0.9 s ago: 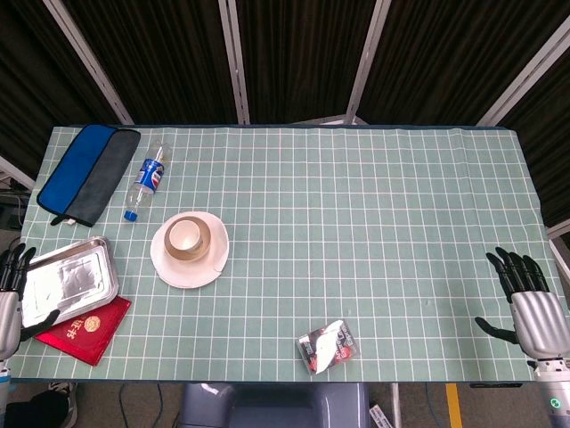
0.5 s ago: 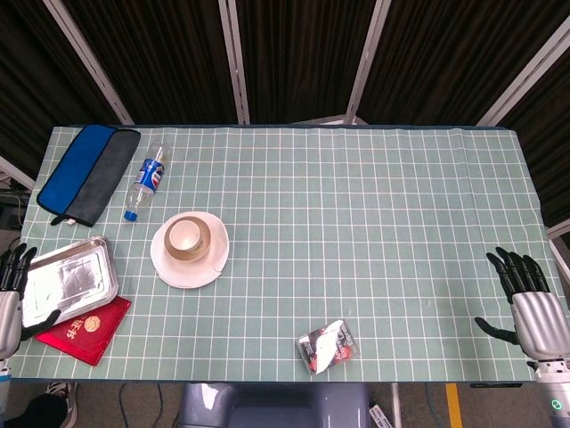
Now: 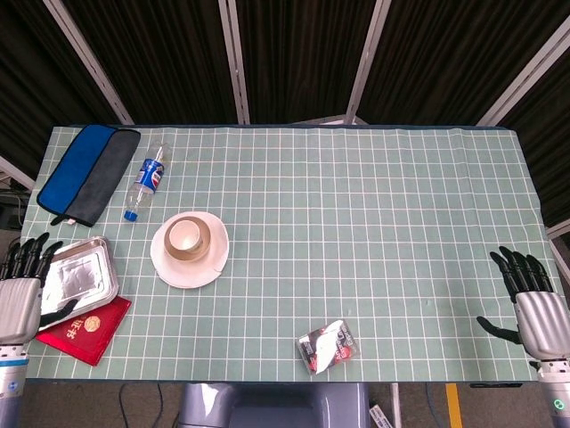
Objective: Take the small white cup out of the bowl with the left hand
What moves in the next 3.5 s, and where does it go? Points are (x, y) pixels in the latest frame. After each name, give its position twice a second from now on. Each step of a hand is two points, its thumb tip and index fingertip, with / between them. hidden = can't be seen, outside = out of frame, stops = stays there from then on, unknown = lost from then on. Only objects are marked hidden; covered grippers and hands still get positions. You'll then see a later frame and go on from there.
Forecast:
small white cup: (185, 236) (185, 236) (185, 236) (187, 235) (193, 232) (218, 245) (243, 267) (249, 278)
left robot hand: (77, 300)/(62, 243) (125, 269)/(125, 243) (157, 257)/(158, 240) (175, 249)/(177, 242) (183, 243)/(185, 240) (205, 255)/(208, 252) (230, 276)/(232, 274) (237, 286)/(239, 284)
right robot hand: (477, 317)/(491, 252) (478, 317)/(492, 252) (481, 315)/(497, 250) (483, 315)/(500, 248) (484, 315)/(501, 248) (484, 314)/(502, 248) stops

